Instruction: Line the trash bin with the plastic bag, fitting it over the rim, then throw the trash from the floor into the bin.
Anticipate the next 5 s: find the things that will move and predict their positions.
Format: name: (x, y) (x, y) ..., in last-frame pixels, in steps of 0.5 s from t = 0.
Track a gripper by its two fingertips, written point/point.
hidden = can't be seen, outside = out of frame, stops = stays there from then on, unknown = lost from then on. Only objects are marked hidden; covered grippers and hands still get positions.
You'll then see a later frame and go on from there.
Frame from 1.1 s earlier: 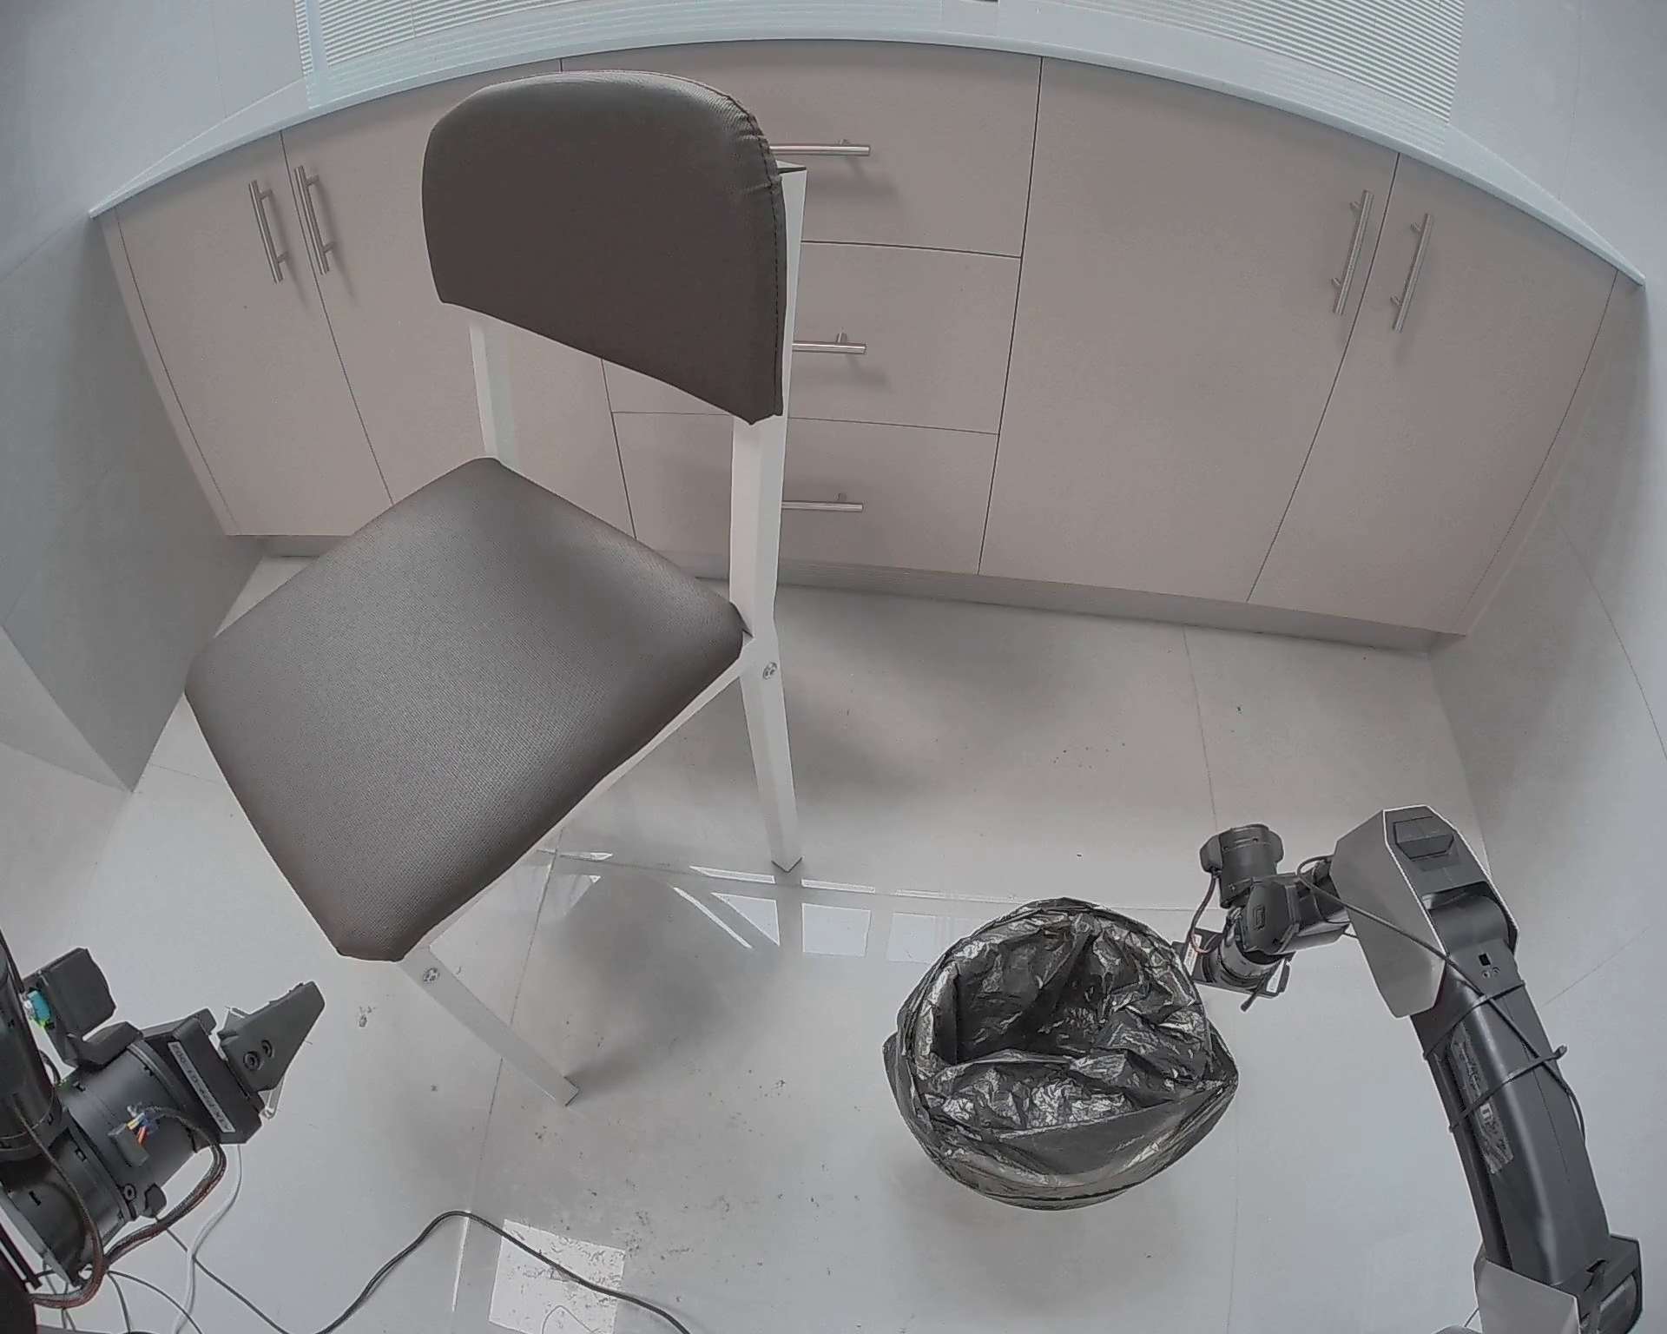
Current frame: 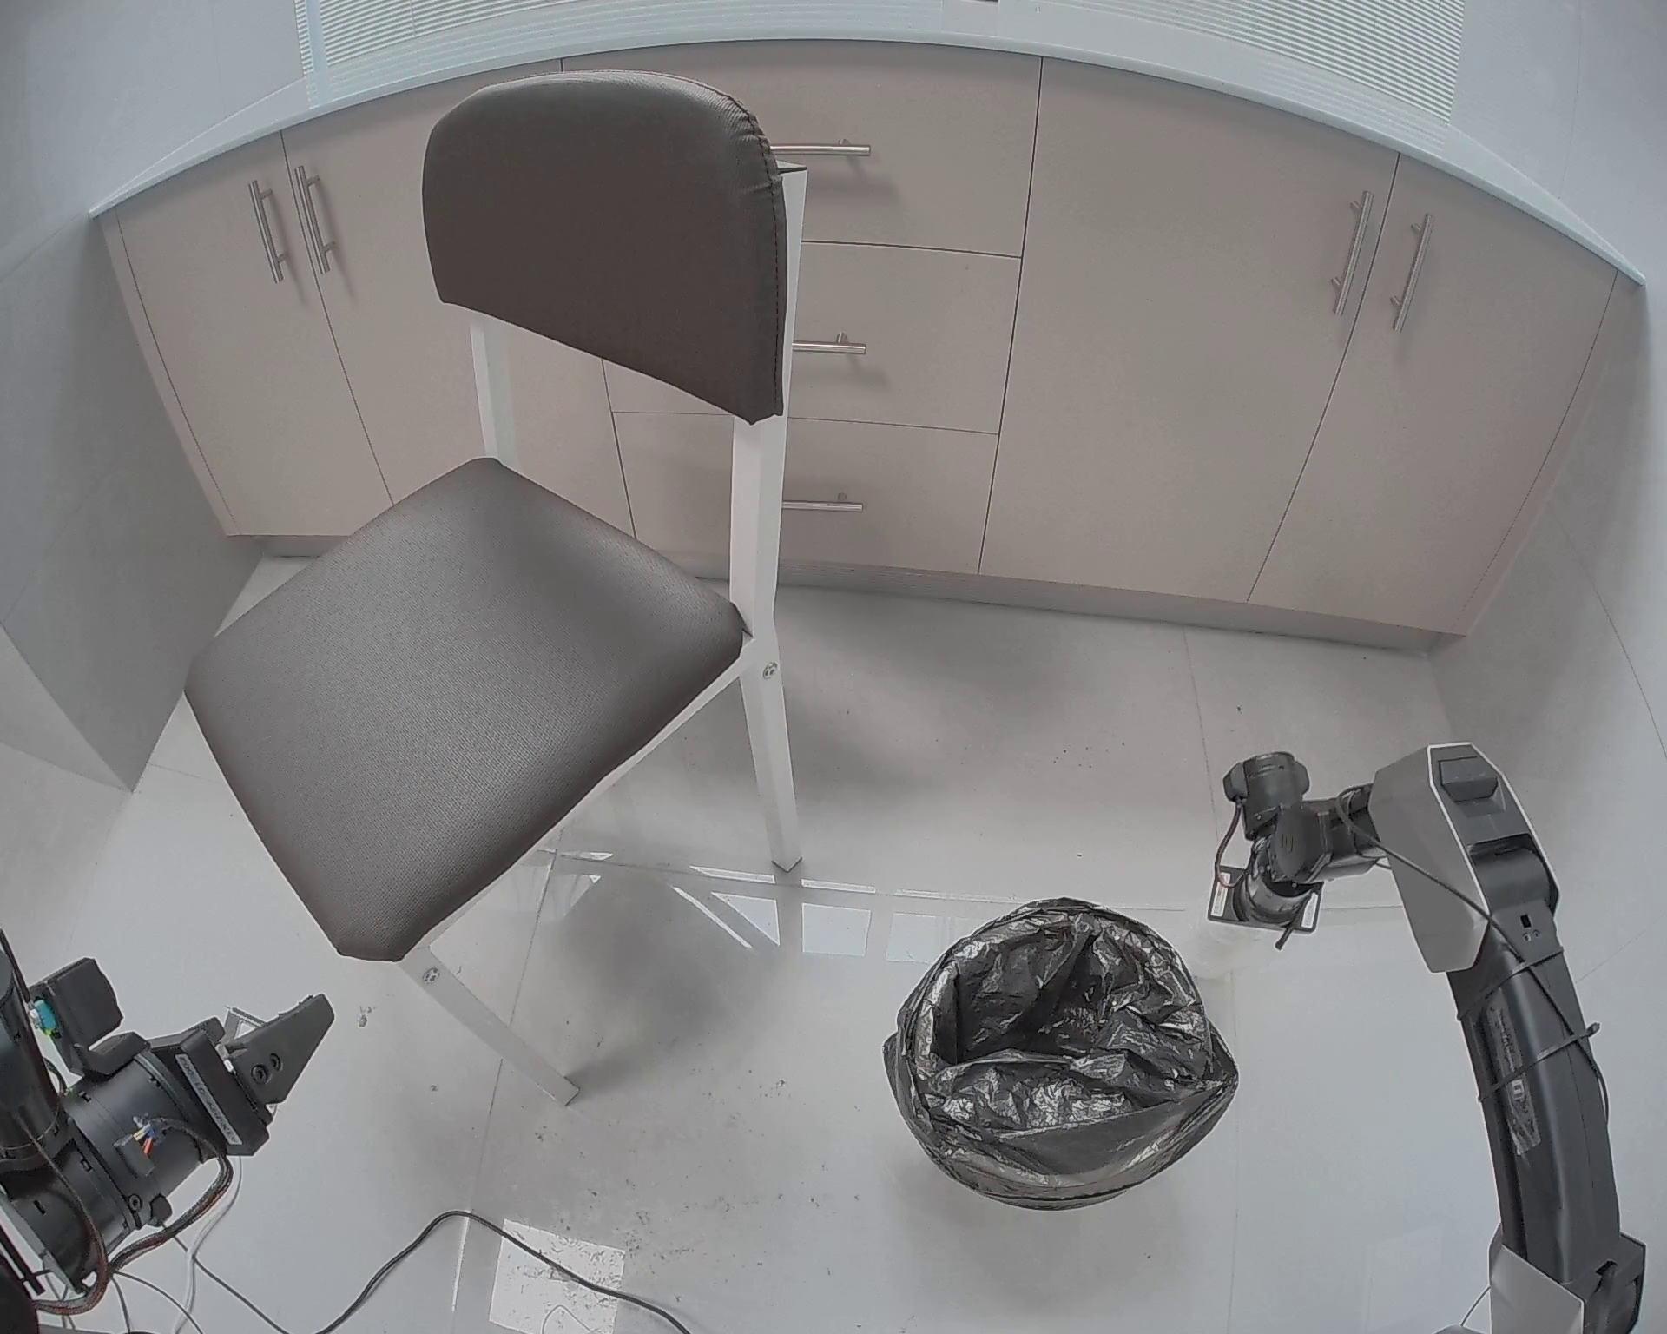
white crumpled tissue: (1245, 935) (1166, 927) (1087, 918) (1064, 945) (1080, 996) (1039, 1032) (1024, 1037) stops
robot's left gripper: (220, 1028)/(322, 1004) (224, 1043)/(326, 1021) (246, 1077)/(348, 1061) (250, 1085)/(353, 1070) (256, 1092)/(358, 1077) (260, 1096)/(363, 1083) (261, 1098)/(364, 1085) (262, 1099)/(365, 1086) (269, 1104)/(371, 1093) stops
robot's right gripper: (1254, 914)/(1258, 915) (1242, 838)/(1247, 837) (1093, 801)/(1098, 798) (1135, 901)/(1140, 898) (1124, 947)/(1129, 945) (1068, 999)/(1178, 933) (1062, 1003)/(1158, 948) (1070, 989)/(1075, 987) (1025, 1001)/(1029, 999) (1030, 1030)/(1034, 1029) (1040, 1020)/(1044, 1019)

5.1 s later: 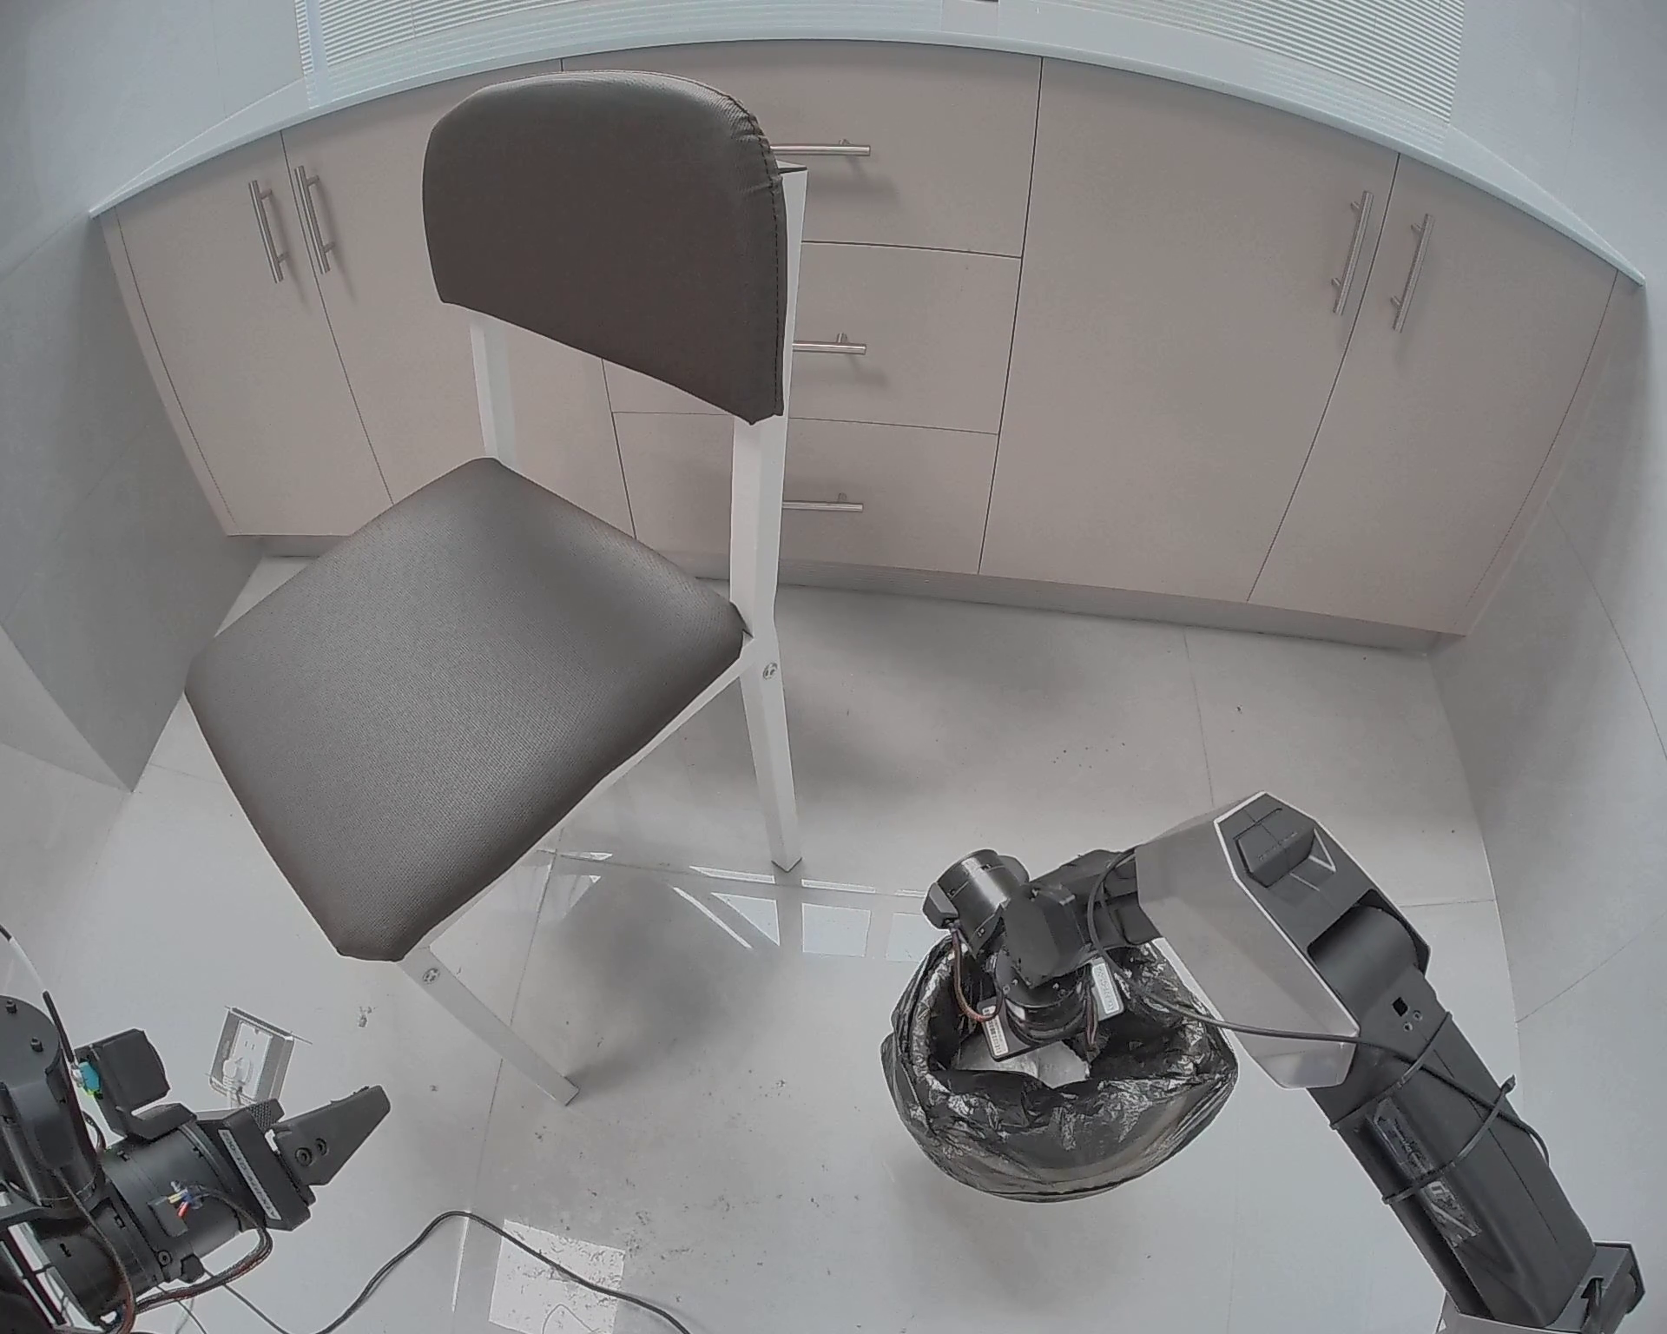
robot's left gripper: (280, 1109)/(379, 1096) (277, 1108)/(375, 1095) (180, 1091)/(271, 1105) (56, 1152)/(139, 1173) (30, 1105)/(132, 1129) (81, 1117)/(204, 1187) stops
robot's right gripper: (1053, 1026)/(1058, 1024) (1193, 1001)/(1198, 998) (1423, 861)/(1428, 858) (1589, 726)/(1595, 726) outside outside outside outside outside outside (1615, 1093)/(1618, 1091)

